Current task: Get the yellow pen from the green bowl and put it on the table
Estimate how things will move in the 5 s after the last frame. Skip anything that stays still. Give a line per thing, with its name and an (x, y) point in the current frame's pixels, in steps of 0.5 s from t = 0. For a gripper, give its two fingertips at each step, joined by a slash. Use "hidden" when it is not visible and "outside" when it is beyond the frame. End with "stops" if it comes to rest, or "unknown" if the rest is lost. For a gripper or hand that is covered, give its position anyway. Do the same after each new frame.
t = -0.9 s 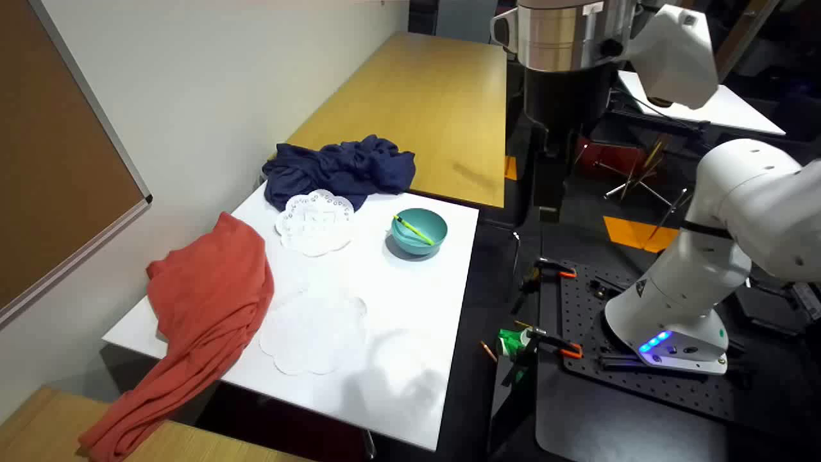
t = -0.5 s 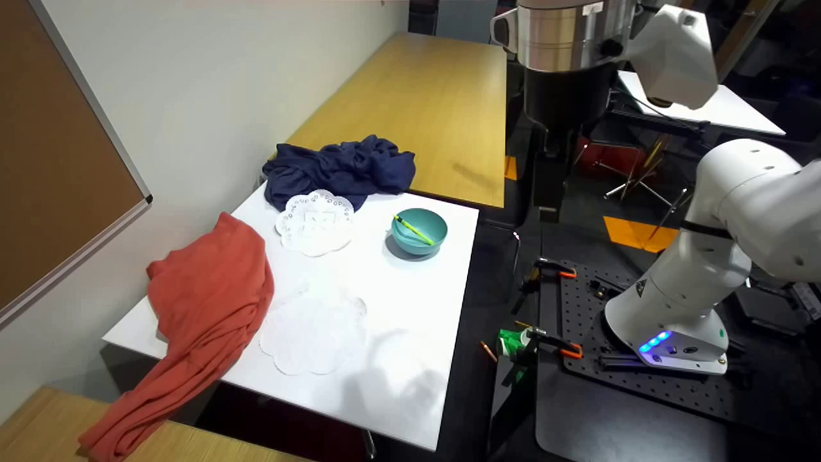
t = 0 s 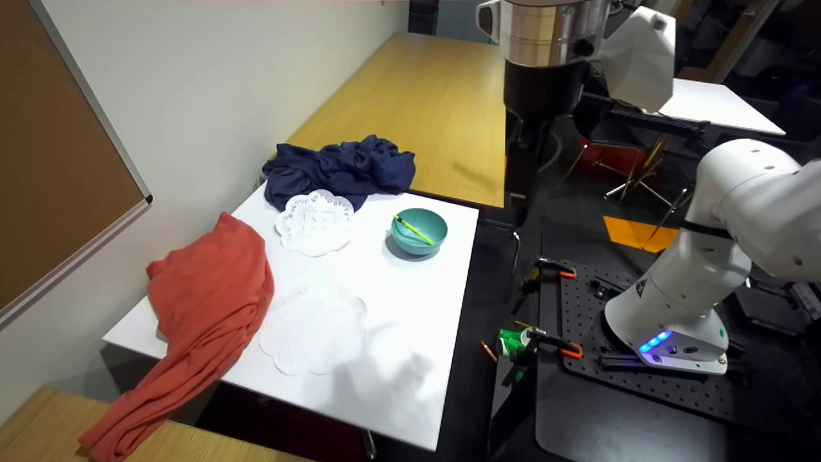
gripper: (534, 161)/(519, 203) (481, 148)/(458, 180) (463, 155)/(439, 180) (467, 162)/(444, 187) (462, 158)/(437, 182) (446, 164)/(421, 186) (442, 182)/(421, 201) (429, 198)/(412, 218) (424, 204)/(411, 223) (425, 213)/(412, 231) (418, 219)/(407, 236)

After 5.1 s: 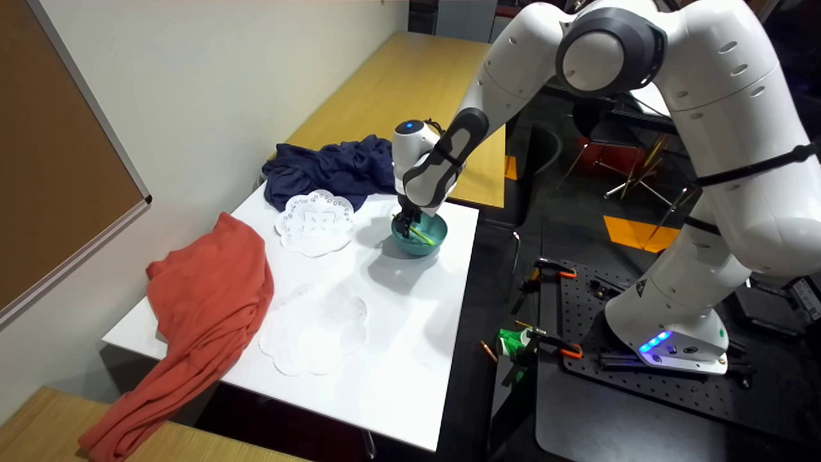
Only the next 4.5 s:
yellow pen: (413, 230) (413, 222) (413, 215) (410, 209) (397, 207) (383, 205) (374, 212) (371, 232) (369, 251) (368, 262)
gripper: (417, 221)/(406, 236) (411, 228)/(408, 232) (411, 225)/(408, 228) (412, 201)/(409, 204) (401, 179)/(398, 183) (383, 191)/(380, 195) (368, 209)/(365, 212) (366, 229)/(363, 232) (367, 244)/(364, 248) (368, 236)/(357, 253)

